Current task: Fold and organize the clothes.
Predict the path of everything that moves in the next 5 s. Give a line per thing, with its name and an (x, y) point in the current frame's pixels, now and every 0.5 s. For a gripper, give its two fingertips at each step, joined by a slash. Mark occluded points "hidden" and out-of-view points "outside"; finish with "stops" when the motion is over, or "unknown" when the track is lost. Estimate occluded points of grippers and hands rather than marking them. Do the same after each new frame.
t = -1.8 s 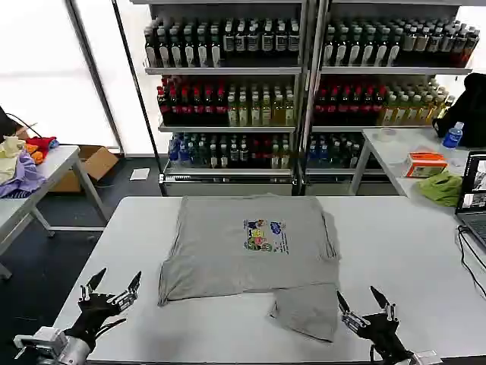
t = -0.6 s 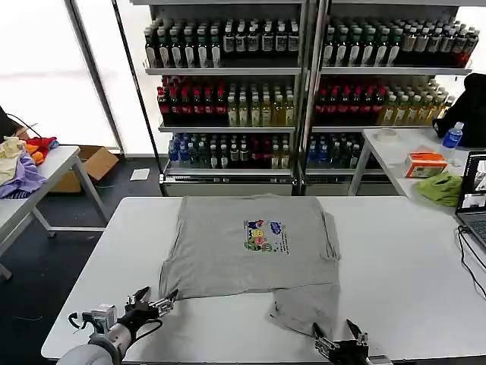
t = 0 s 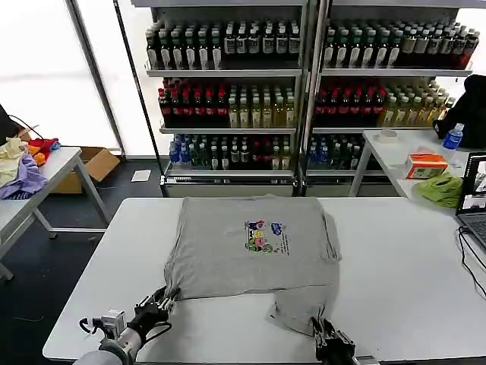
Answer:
gray polo shirt: (255, 254) (254, 254) (252, 262) (251, 258) (250, 255) (249, 247) (248, 244) (248, 244) (248, 245) (249, 245) (247, 255)
robot's left gripper: (176, 302)/(176, 302) (174, 301)/(174, 301) (163, 304)/(164, 304) (153, 310)/(153, 310) (158, 283)/(158, 283) (171, 260)/(171, 260) (149, 250)/(171, 251) (138, 260)/(162, 260) (151, 272)/(174, 272) (165, 274)/(165, 274) (164, 286)/(164, 286)
robot's right gripper: (314, 321)/(314, 321) (315, 316)/(315, 316) (323, 336)/(323, 336) (327, 330)/(327, 330) (332, 272)/(332, 272) (314, 243)/(314, 243) (298, 244)/(321, 240) (313, 257)/(339, 253) (323, 273)/(323, 273) (324, 280)/(324, 280) (328, 286)/(328, 286)

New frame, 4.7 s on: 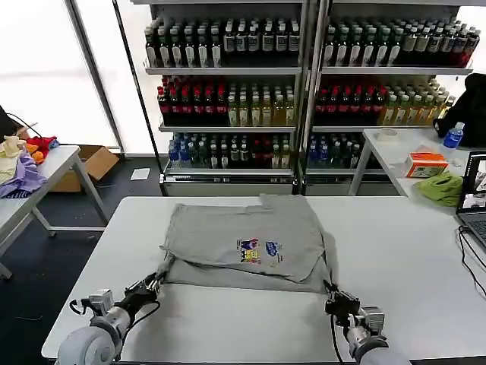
gray polo shirt: (249, 246) (245, 261) (242, 277) (240, 284) stops
robot's left gripper: (163, 277)/(163, 277) (161, 292)/(161, 292) (142, 321)/(142, 321) (104, 318)/(133, 315) (116, 268)/(142, 269) (148, 242)/(169, 245) (153, 237)/(173, 239) (166, 240)/(166, 240) (171, 243)/(172, 243) (165, 231)/(166, 231) (156, 230)/(157, 230)
robot's right gripper: (325, 281)/(325, 281) (329, 291)/(329, 291) (330, 318)/(330, 318) (325, 304)/(353, 300) (311, 246)/(335, 239) (295, 221)/(315, 215) (283, 219)/(302, 215) (288, 219)/(288, 219) (286, 218)/(286, 218) (289, 212)/(289, 212) (307, 218)/(307, 218)

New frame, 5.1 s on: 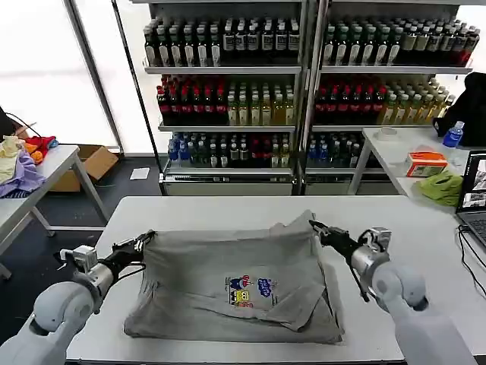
gray polo shirt: (236, 284) (238, 293) (240, 303) (240, 305) (240, 305) (241, 305) (207, 300) (173, 294) (162, 293) (184, 297) (184, 297)
robot's left gripper: (154, 233)/(155, 233) (149, 270)/(149, 270) (129, 292)/(155, 298) (123, 290)/(151, 292) (138, 296)/(162, 295) (158, 301)/(158, 301) (143, 292)/(143, 292) (63, 266)/(63, 266) (110, 249)/(111, 249) (190, 264)/(199, 267) (206, 273)/(232, 282)
robot's right gripper: (311, 223)/(311, 223) (318, 265)/(318, 265) (315, 289)/(339, 283) (347, 266)/(375, 261) (362, 262)/(391, 259) (365, 261)/(393, 259) (368, 257)/(396, 255) (367, 256)/(395, 254) (364, 261)/(392, 260) (366, 266)/(394, 267) (364, 273)/(392, 274)

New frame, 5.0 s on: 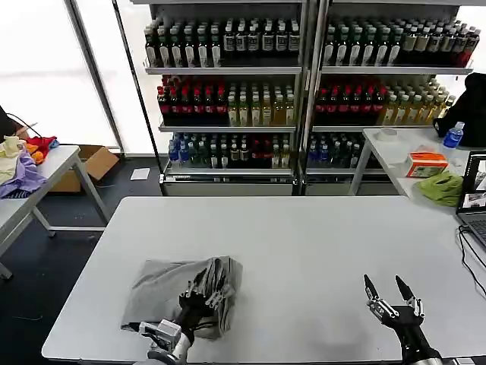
gray polo shirt: (184, 297) (184, 297) (184, 297) (184, 297) (183, 296) (131, 279) (90, 263) (149, 264) (193, 269) (232, 275) (240, 277)
robot's left gripper: (206, 273)/(232, 282) (141, 252)/(170, 256) (124, 273)/(151, 273) (153, 286)/(153, 286) (153, 287)/(153, 287) (115, 272)/(115, 272) (57, 233)/(57, 233) (147, 239)/(147, 239) (231, 244)/(250, 234) (234, 236)/(252, 227) (183, 241)/(201, 232)
robot's right gripper: (364, 273)/(392, 274) (362, 274)/(390, 275) (356, 280)/(383, 281) (349, 282)/(376, 282) (352, 280)/(379, 280) (353, 276)/(380, 277) (352, 276)/(379, 275) (355, 279)/(383, 279) (347, 284)/(375, 284) (320, 277)/(345, 276) (283, 265)/(306, 266)

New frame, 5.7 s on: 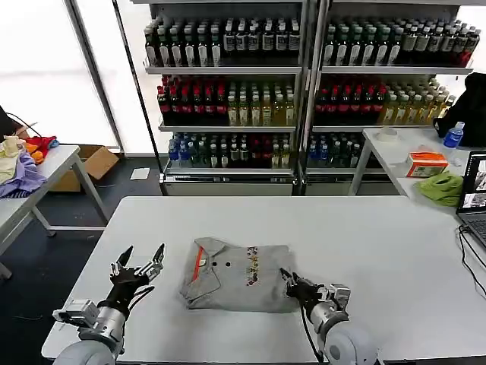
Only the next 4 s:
gray polo shirt: (240, 277) (276, 277) (284, 278) stops
robot's left gripper: (138, 246)/(164, 244) (135, 250)/(161, 248) (132, 251)/(158, 249) (130, 251)/(156, 248) (130, 257)/(156, 253) (126, 255)/(151, 251) stops
robot's right gripper: (281, 269)/(281, 269) (312, 269)/(316, 269) (336, 262)/(361, 263) (300, 244)/(326, 241) (281, 264)/(306, 259) (299, 242)/(325, 238) (379, 243)/(409, 243) (407, 251)/(437, 254) (417, 257)/(448, 261)

